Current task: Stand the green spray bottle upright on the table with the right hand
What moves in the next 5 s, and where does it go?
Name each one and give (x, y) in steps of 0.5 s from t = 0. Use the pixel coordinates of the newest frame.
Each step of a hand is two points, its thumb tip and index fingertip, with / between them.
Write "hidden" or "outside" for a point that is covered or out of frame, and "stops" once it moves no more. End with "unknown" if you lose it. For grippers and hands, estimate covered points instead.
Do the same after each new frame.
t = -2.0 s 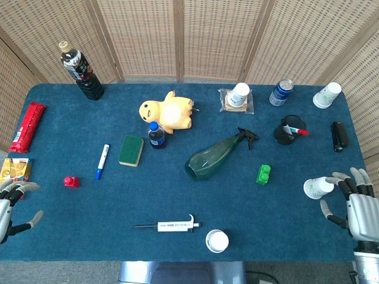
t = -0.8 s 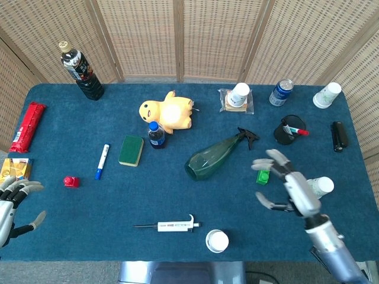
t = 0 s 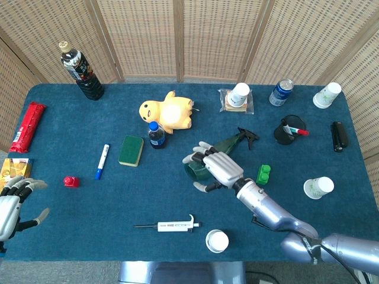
green spray bottle: (217, 156) (217, 156) (221, 155) (233, 157) (254, 156) stops
green toy block: (264, 175) (264, 175) (264, 175) (264, 175) (275, 175) (280, 175) stops
left robot hand: (49, 209)/(47, 186) (48, 209)/(47, 186) (50, 209)/(49, 186) (54, 208)/(54, 185) (56, 206)/(56, 183) (57, 206)/(57, 184) (53, 208)/(53, 186) (52, 209)/(52, 186) (54, 208)/(54, 185) (54, 208)/(54, 185) (50, 210)/(50, 187)
right robot hand: (194, 183)/(183, 162) (184, 170)/(182, 154) (187, 182)/(187, 164) (205, 198)/(206, 179) (236, 197)/(240, 177) (223, 191)/(223, 167) (215, 159)/(216, 136) (222, 146)/(227, 128) (241, 140)/(248, 125) (246, 141)/(254, 127) (246, 141)/(256, 128)

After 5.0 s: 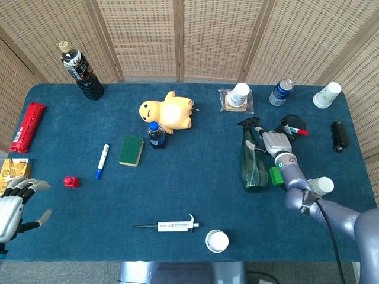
green spray bottle: (253, 159) (236, 167) (220, 192) (223, 190) (225, 186) (226, 186) (227, 186) (237, 181) (230, 181) (212, 166) (208, 149)
right robot hand: (246, 141)/(256, 128) (219, 154)/(225, 139) (201, 187)/(201, 165) (203, 182)/(205, 154) (200, 189)/(198, 157) (202, 187)/(201, 158) (207, 188)/(208, 163) (212, 186)/(208, 166) (208, 185)/(203, 162) (193, 167)/(196, 143) (195, 147)/(205, 123)

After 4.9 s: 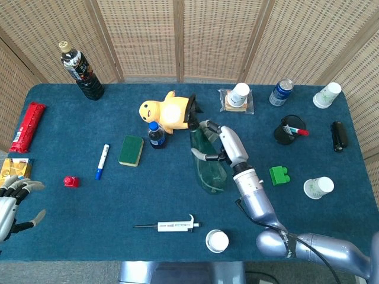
green spray bottle: (206, 151) (216, 141) (223, 139) (231, 140) (237, 144) (239, 147) (237, 148) (234, 149) (232, 148) stops
left robot hand: (45, 210)/(44, 188) (46, 209)/(47, 186) (48, 209)/(48, 185) (48, 209)/(50, 186) (50, 210)/(51, 186) (52, 210)/(54, 186) stops
right robot hand: (192, 149)/(201, 124) (206, 140)/(220, 118) (212, 140)/(225, 119) (220, 143)/(232, 122) (228, 145)/(241, 126) (230, 150)/(237, 133) (231, 152)/(235, 135) (227, 154)/(231, 135) (224, 155)/(228, 133) (222, 156)/(224, 131) (225, 153)/(227, 128)

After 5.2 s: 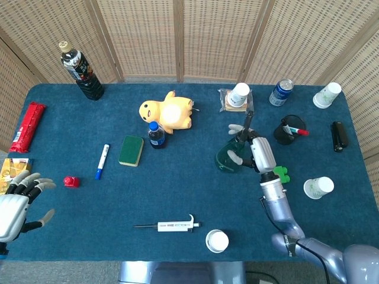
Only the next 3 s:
left robot hand: (54, 209)/(56, 186) (55, 210)/(57, 186) (56, 211)/(58, 187) (48, 212)/(49, 188) (34, 220)/(31, 196) (27, 227)/(23, 203) (29, 225)/(26, 202)
right robot hand: (228, 151)/(229, 126) (234, 149)/(235, 125) (250, 149)/(250, 125) (279, 154)/(280, 134) (305, 166)/(303, 154) (320, 182)/(319, 170) (320, 186)/(318, 175)

